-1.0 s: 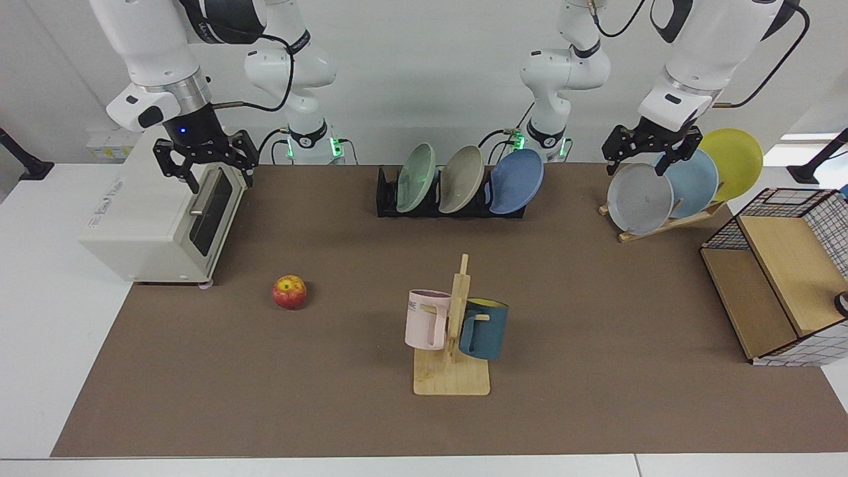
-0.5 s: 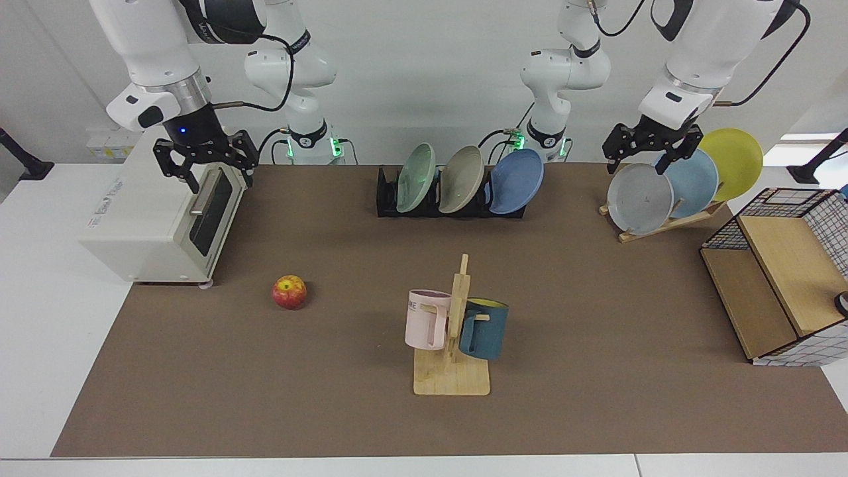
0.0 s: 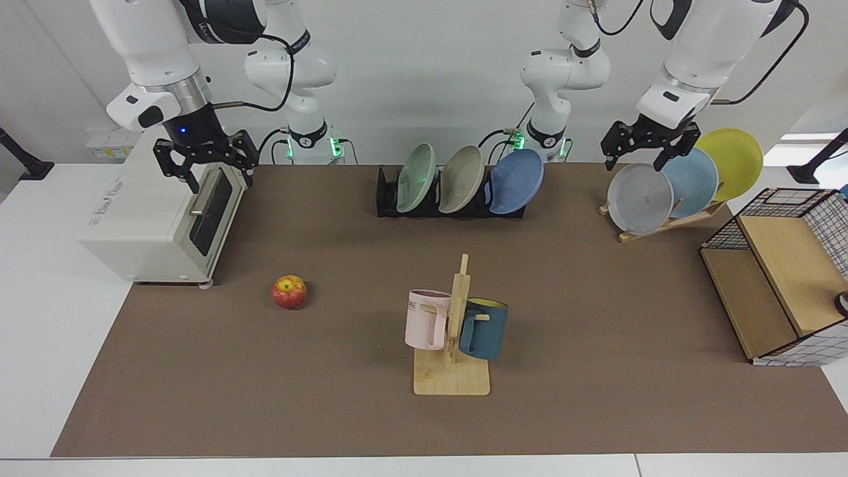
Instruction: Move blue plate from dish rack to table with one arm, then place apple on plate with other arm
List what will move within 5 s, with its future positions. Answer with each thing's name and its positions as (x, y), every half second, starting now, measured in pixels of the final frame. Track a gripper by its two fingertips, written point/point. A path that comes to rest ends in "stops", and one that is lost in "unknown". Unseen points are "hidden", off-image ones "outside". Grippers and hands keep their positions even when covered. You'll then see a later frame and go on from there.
blue plate: (515, 182) (515, 182) (515, 182) (515, 182) (515, 180) (514, 176) (524, 181) (523, 206) (491, 234) (459, 246) (449, 256)
robot's left gripper: (609, 169)/(654, 169) (586, 175)/(628, 177) (527, 192)/(561, 196) (520, 184)/(553, 189) (518, 178)/(547, 182) (532, 171)/(536, 172) (545, 165)/(549, 165) (554, 199)/(558, 200) (513, 235)/(516, 235) (483, 242)/(486, 243) (473, 242)/(486, 244)
robot's right gripper: (199, 192)/(249, 186) (199, 192)/(249, 186) (199, 192)/(249, 186) (199, 192)/(249, 186) (200, 191)/(250, 185) (222, 191)/(270, 184) (256, 227)/(300, 222) (273, 268)/(313, 265) (276, 281)/(314, 278) (267, 296)/(305, 295) (271, 299)/(308, 297)

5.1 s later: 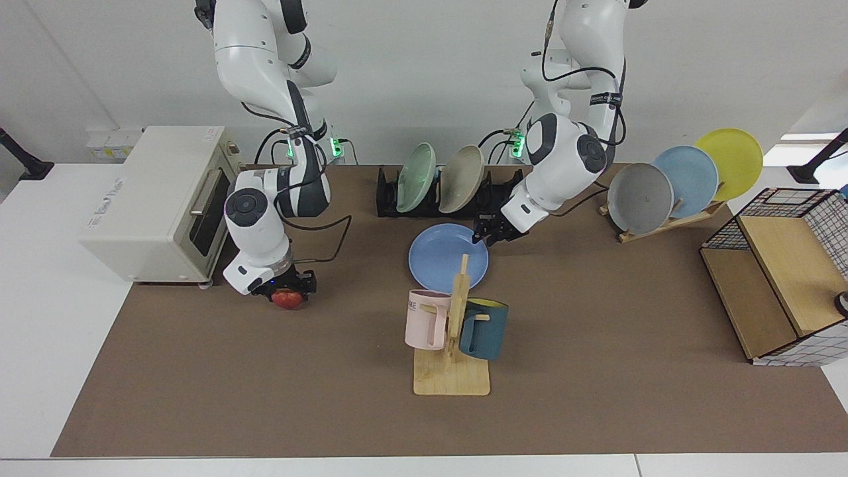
red apple: (289, 293) (289, 292) (304, 273) (368, 255) (418, 249) (450, 252) stops
robot's left gripper: (473, 242)/(486, 244) (502, 239)/(519, 240) (573, 203)/(606, 206) (588, 175)/(635, 181) (599, 177)/(646, 181) (600, 177)/(646, 181) (605, 178)/(651, 180) stops
robot's right gripper: (274, 300)/(306, 298) (275, 299)/(306, 297) (282, 280)/(315, 279) (354, 258)/(386, 260) (417, 251)/(447, 256) (437, 256)/(465, 263) (436, 251)/(469, 259) (388, 249)/(427, 255) (291, 267)/(333, 267) (218, 245)/(264, 243) (215, 201)/(261, 198)

